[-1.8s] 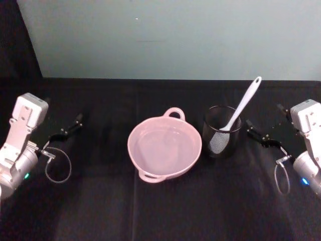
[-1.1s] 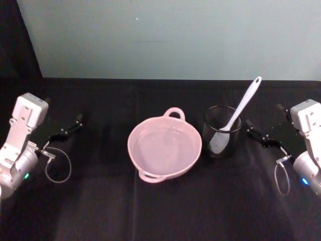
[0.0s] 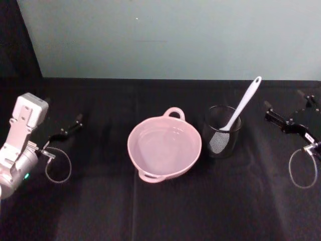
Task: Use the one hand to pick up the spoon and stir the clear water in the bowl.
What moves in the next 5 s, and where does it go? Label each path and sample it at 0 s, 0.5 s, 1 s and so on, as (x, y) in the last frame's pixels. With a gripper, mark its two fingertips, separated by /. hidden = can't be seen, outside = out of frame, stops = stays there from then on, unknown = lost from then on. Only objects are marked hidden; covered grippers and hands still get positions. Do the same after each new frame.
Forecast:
white silicone spoon: (234, 118) (234, 118) (234, 118) (234, 118) (234, 118) (234, 118) (234, 119) (255, 79) (217, 93) (184, 106) (170, 113)
robot's right gripper: (265, 106)/(296, 94) (254, 100)/(277, 101) (245, 92)/(264, 97) (240, 88)/(258, 92) (242, 88)/(256, 92) (247, 90)/(253, 91) (250, 90)/(252, 91) (273, 45)/(277, 44) (232, 43)/(235, 40) (186, 89)/(189, 85) (164, 119)/(167, 116)

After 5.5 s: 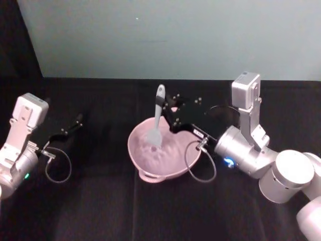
white silicone spoon: (157, 120) (154, 126) (151, 131) (161, 124) (174, 116) (161, 133) (158, 122) (184, 110) (167, 141) (171, 122) (176, 110)
robot's right gripper: (158, 98)/(161, 96) (178, 94)/(181, 91) (159, 116)/(162, 113) (155, 97)/(158, 94) (177, 96)/(180, 93) (157, 119)/(160, 116) (152, 95)/(156, 93) (183, 89)/(187, 86) (167, 117)/(170, 114) (151, 103)/(154, 100) (179, 86)/(183, 84)

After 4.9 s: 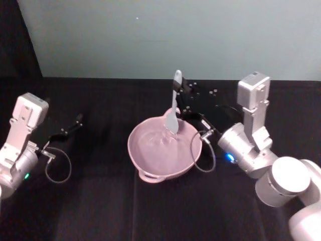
white silicone spoon: (174, 106) (184, 126) (153, 136) (171, 114) (181, 122) (158, 136) (160, 119) (180, 116) (168, 127) (159, 128) (175, 114)
robot's right gripper: (175, 84)/(179, 82) (185, 104)/(188, 101) (155, 112)/(158, 110) (170, 89)/(174, 87) (186, 99)/(190, 97) (155, 118)/(158, 115) (153, 98)/(156, 95) (180, 90)/(184, 88) (167, 111)/(171, 108) (151, 105)/(155, 102) (173, 87)/(177, 85)

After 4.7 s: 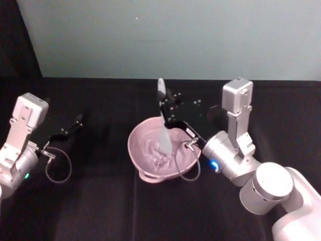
white silicone spoon: (164, 121) (183, 109) (205, 101) (228, 92) (240, 91) (236, 101) (232, 111) (231, 113) (228, 117) (230, 117) (232, 117)
robot's right gripper: (159, 95)/(163, 93) (182, 82)/(186, 80) (214, 47)/(218, 45) (254, 40)/(258, 39) (251, 62)/(254, 62) (246, 75)/(249, 75) (245, 82)/(248, 82) (243, 84)/(246, 84) (240, 88)/(243, 88) (236, 86)/(245, 87) (231, 86)/(250, 87)

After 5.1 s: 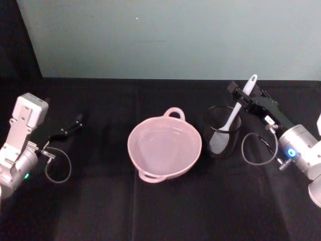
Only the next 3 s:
robot's right gripper: (230, 86)/(251, 87) (231, 90)/(257, 85) (249, 94)/(280, 83) (275, 109)/(309, 100) (281, 122)/(315, 115) stops

